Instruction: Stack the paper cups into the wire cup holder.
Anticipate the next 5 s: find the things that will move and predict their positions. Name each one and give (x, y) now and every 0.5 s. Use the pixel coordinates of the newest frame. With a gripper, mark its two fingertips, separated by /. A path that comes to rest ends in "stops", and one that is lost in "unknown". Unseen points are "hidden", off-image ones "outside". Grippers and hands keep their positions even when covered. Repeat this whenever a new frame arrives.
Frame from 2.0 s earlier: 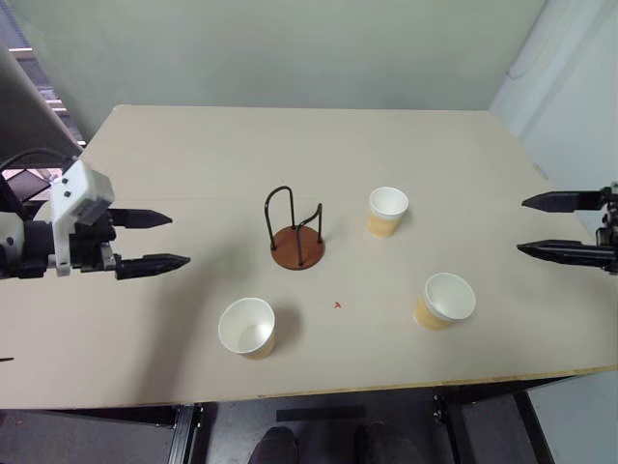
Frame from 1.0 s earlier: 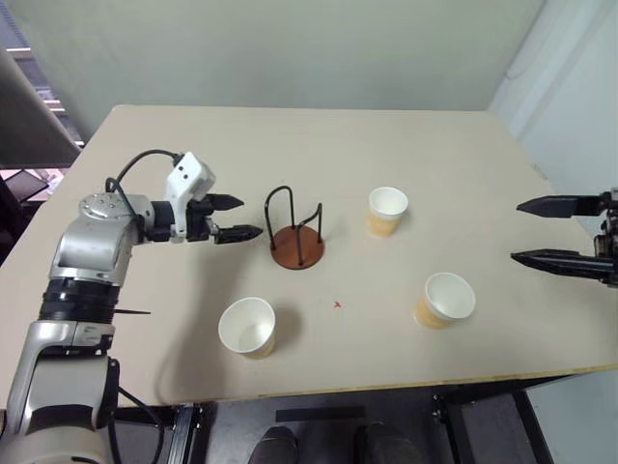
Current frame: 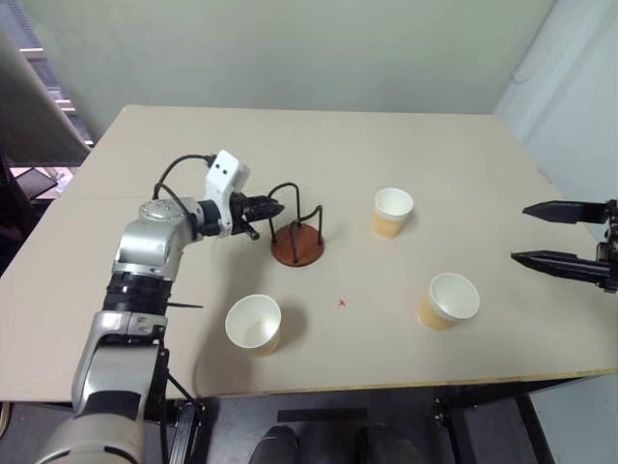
wire cup holder with wooden base: (296, 232) (321, 252) (350, 296) (355, 303) (355, 303) (355, 303) (353, 303) stops
yellow and white paper cup: (448, 302) (454, 304) (454, 304) (454, 304) (454, 304) (454, 304) (446, 304) (436, 304) (436, 310) stops
left gripper: (280, 202)/(285, 208) (309, 218)/(311, 221) (351, 254)/(353, 260) (356, 262)/(358, 268) (344, 255)/(351, 295) (282, 242)/(290, 281) (265, 239)/(274, 285) (254, 243)/(263, 290) (250, 243)/(260, 290) (250, 246)/(259, 293) (251, 248)/(261, 296)
right gripper: (522, 211)/(511, 255) (520, 212)/(507, 256) (511, 218)/(501, 265) (504, 225)/(496, 272) (494, 230)/(487, 277) (463, 287)/(463, 334) (449, 302)/(450, 331) (440, 315)/(441, 324) (441, 284)/(443, 290) (439, 293)/(446, 321) (427, 306)/(441, 351)

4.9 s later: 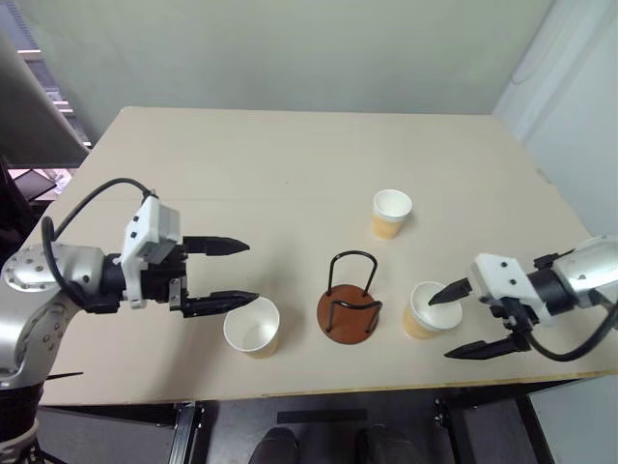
yellow and white paper cup: (433, 310) (433, 310) (406, 286) (379, 261) (356, 280) (351, 293) (353, 297) (355, 298) (355, 298) (353, 298) (346, 298)
yellow and white paper cup: (391, 214) (391, 214) (389, 213) (387, 213) (386, 213) (386, 213) (389, 213) (393, 208) (401, 197) (405, 196) (381, 238)
left gripper: (250, 247)/(260, 295) (255, 250)/(264, 299) (258, 254)/(267, 303) (261, 258)/(270, 307) (262, 261)/(271, 311) (258, 262)/(269, 311) (261, 265)/(274, 315) (258, 261)/(272, 312) (233, 243)/(251, 295) (220, 249)/(238, 303) (221, 264)/(233, 322)
right gripper: (428, 304)/(443, 355) (424, 315)/(430, 338) (407, 291)/(407, 313) (389, 267)/(385, 288) (364, 273)/(373, 295) (383, 218)/(393, 254) (388, 201)/(396, 241) (390, 205)/(392, 238) (408, 196)/(400, 218) (418, 195)/(404, 218) (398, 234)/(386, 261)

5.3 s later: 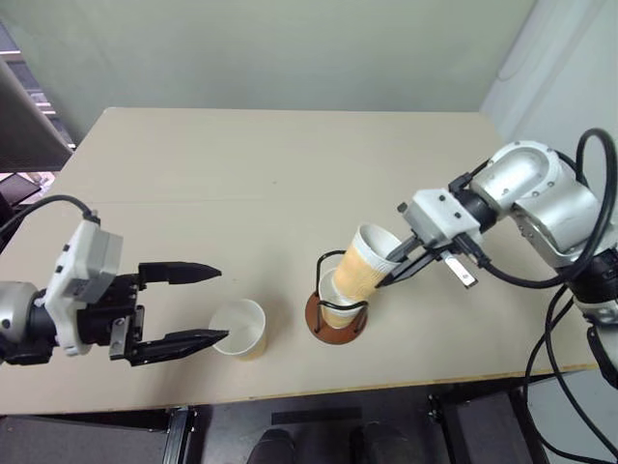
wire cup holder with wooden base: (337, 304) (337, 304) (341, 305) (339, 305) (339, 304) (341, 304) (346, 304) (350, 304) (352, 304) (350, 304) (347, 304)
yellow and white paper cup: (342, 298) (342, 298) (346, 299) (344, 298) (344, 298) (346, 298) (352, 298) (356, 297) (358, 297) (355, 297) (352, 297)
yellow and white paper cup: (367, 263) (346, 283) (346, 290) (345, 289) (344, 289) (347, 289) (353, 290) (358, 290) (359, 289) (356, 289) (353, 289)
yellow and white paper cup: (238, 330) (238, 330) (241, 329) (234, 329) (244, 319) (283, 243) (325, 223) (343, 253) (353, 273) (359, 281) (355, 281)
left gripper: (222, 273)/(230, 333) (223, 274)/(231, 333) (232, 268)/(238, 316) (256, 278)/(253, 321) (261, 285)/(264, 307) (293, 215)/(299, 227) (339, 192)/(344, 207) (366, 233)/(363, 244) (386, 256)/(364, 271) (338, 216)/(317, 261) (248, 213)/(245, 258)
right gripper: (385, 258)/(376, 287) (355, 264)/(381, 310) (441, 212)/(477, 279) (485, 208)/(514, 291) (492, 210)/(514, 298) (490, 205)/(506, 292) (487, 204)/(498, 289) (490, 207)/(496, 291) (494, 208)/(497, 293) (488, 216)/(490, 288) (487, 224)/(489, 279)

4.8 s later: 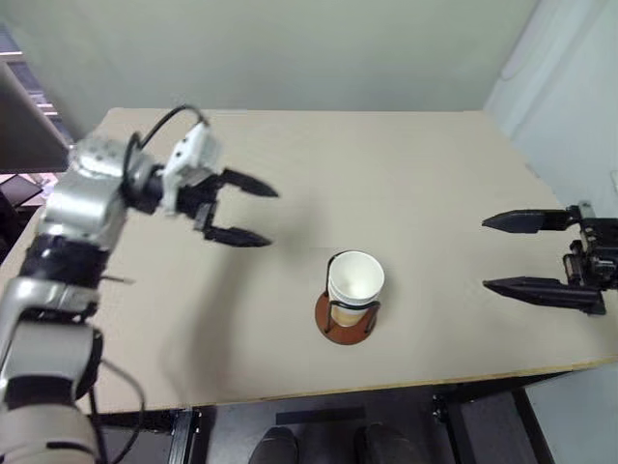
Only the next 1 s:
left gripper: (280, 195)/(273, 243) (199, 239)/(203, 280) (198, 240)/(205, 282)
right gripper: (482, 223)/(482, 282) (495, 225)/(499, 275) (481, 224)/(488, 274)

